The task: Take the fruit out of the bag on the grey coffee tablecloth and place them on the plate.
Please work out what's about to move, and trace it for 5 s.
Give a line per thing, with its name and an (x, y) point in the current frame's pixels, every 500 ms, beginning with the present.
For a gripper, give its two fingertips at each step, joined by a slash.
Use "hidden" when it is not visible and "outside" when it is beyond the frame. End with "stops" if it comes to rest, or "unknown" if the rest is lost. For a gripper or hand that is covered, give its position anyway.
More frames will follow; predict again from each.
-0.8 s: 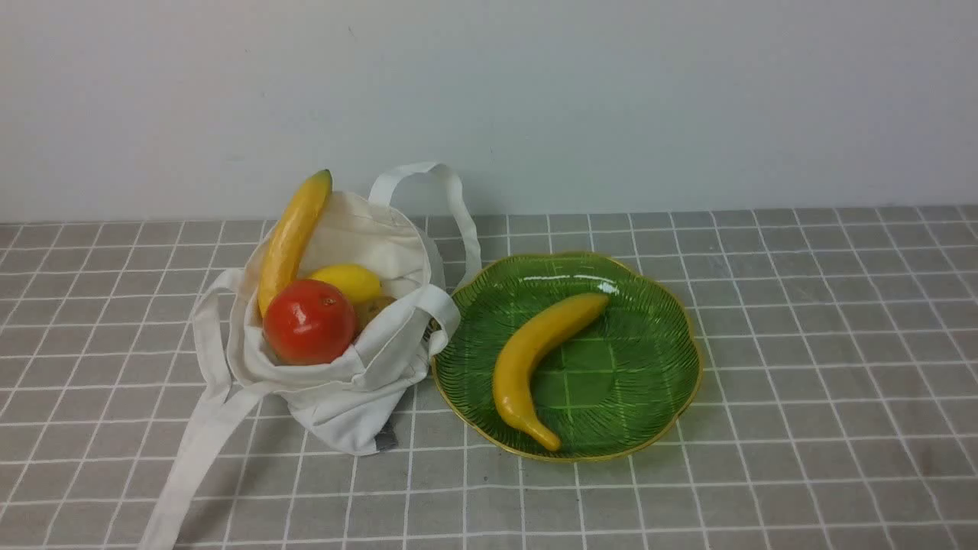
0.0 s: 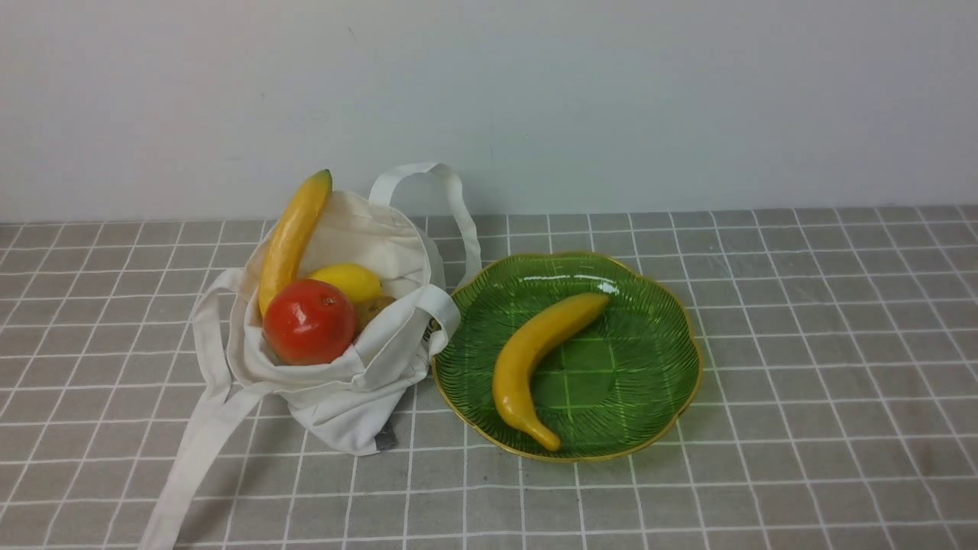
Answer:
yellow banana with green tip: (284, 263) (284, 263) (284, 263) (284, 263) (284, 263) (284, 263) (284, 263) (244, 216) (194, 157) (424, 217) (551, 298)
robot's left gripper: outside outside outside (140, 520)/(140, 520) (171, 526)/(171, 526) (208, 278)/(220, 278) (262, 244)/(309, 241) (279, 249)/(307, 248) (174, 129)/(210, 136) (309, 115)/(346, 111) (563, 283)/(595, 289)

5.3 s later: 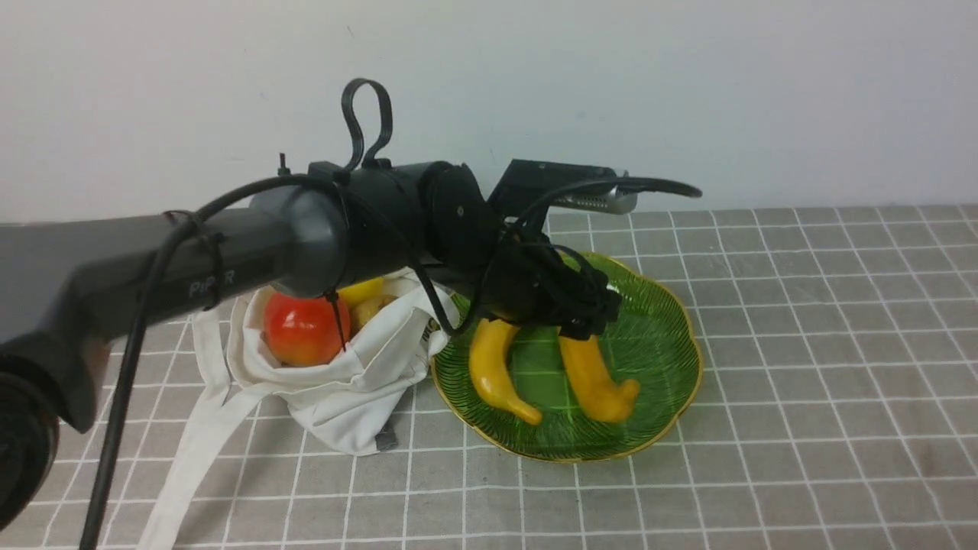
yellow banana with green tip: (585, 354) (599, 357) stops
robot's left gripper: (547, 309)/(601, 321) (470, 222)/(488, 226) (216, 183)/(216, 183) (100, 479)/(100, 479) outside outside outside outside stops

